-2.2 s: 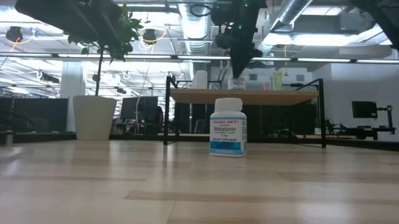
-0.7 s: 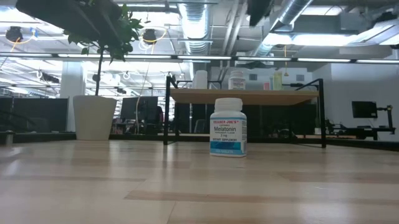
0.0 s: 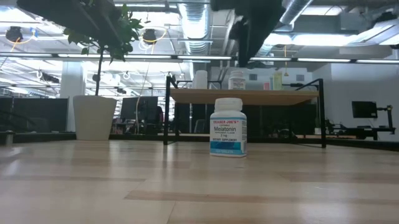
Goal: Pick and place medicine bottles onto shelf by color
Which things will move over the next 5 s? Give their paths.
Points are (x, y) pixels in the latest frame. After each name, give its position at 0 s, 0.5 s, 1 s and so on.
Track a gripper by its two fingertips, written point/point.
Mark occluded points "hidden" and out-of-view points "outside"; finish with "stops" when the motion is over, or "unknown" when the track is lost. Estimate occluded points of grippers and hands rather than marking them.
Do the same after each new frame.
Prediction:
white and blue medicine bottle: hidden hidden hidden hidden hidden hidden (227, 60) (226, 46) (232, 62) (237, 71) (239, 74)
robot's right gripper: (249, 59)/(241, 69) (235, 75)/(227, 81) (237, 105)/(231, 107) (229, 111)/(223, 112) (226, 113)/(220, 114) (231, 105)/(228, 106) (232, 32)/(227, 39) (228, 33)/(225, 37) (236, 55)/(236, 57) (239, 60)/(238, 62) (240, 60)/(239, 63)

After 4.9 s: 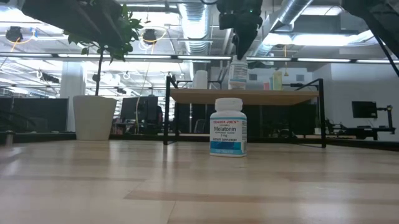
white and blue medicine bottle: (238, 73) (241, 80) stops
robot's right gripper: (240, 60)/(238, 63) (240, 66)/(239, 69) (241, 70)/(240, 72) (241, 69)/(238, 72) (242, 69)/(238, 69) (237, 48)/(233, 48) outside outside outside outside/(302, 3) outside/(287, 17)

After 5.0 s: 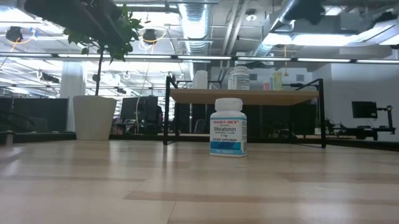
white and blue melatonin bottle: (228, 128) (228, 128) (228, 128) (228, 128) (228, 128) (228, 128) (228, 128) (228, 128) (228, 128) (226, 118) (226, 78)
robot's left gripper: (124, 56)/(108, 52) (136, 46)/(122, 40) (155, 46)/(149, 39) (155, 48)/(151, 40) (152, 62)/(146, 57) (153, 78)/(147, 76) stops
robot's right gripper: outside/(287, 17) (264, 29)/(257, 43) (266, 30)/(257, 44) (253, 19)/(245, 36) (226, 54)/(222, 65) (221, 85)/(218, 91) (226, 93)/(222, 97) (225, 105)/(222, 108) (226, 124)/(224, 124) (227, 122)/(224, 121) (225, 67)/(223, 71)

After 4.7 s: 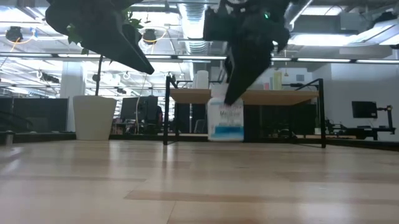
white and blue melatonin bottle: (226, 113) (226, 54) (248, 48) (247, 65) (243, 74) stops
robot's right gripper: (225, 108)/(223, 109) (225, 48)/(224, 52) (253, 36)/(252, 40) (247, 58)/(246, 60) (243, 69)/(243, 71) (244, 71)/(244, 72) (244, 70)/(244, 71) (244, 56)/(244, 58) (255, 64)/(256, 63) (251, 75)/(253, 73) (247, 73)/(248, 72)

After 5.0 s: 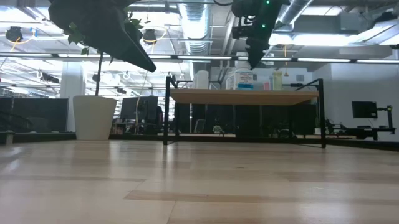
robot's left gripper: (156, 79)/(150, 77) (156, 79)/(150, 77) (156, 79)/(150, 77) (154, 71)/(146, 71) (127, 56)/(117, 54) (130, 55)/(126, 53) (122, 71)/(120, 69) (112, 64)/(109, 60) (110, 63)/(106, 57) (111, 62)/(107, 56) (112, 66)/(108, 60)
robot's right gripper: (247, 73)/(248, 72) (255, 74)/(255, 74) (249, 72)/(249, 72) (268, 38)/(266, 41) outside outside outside/(300, 1) (305, 13)/(298, 23) (307, 21)/(299, 30) (307, 36)/(300, 42) (309, 57)/(304, 61)

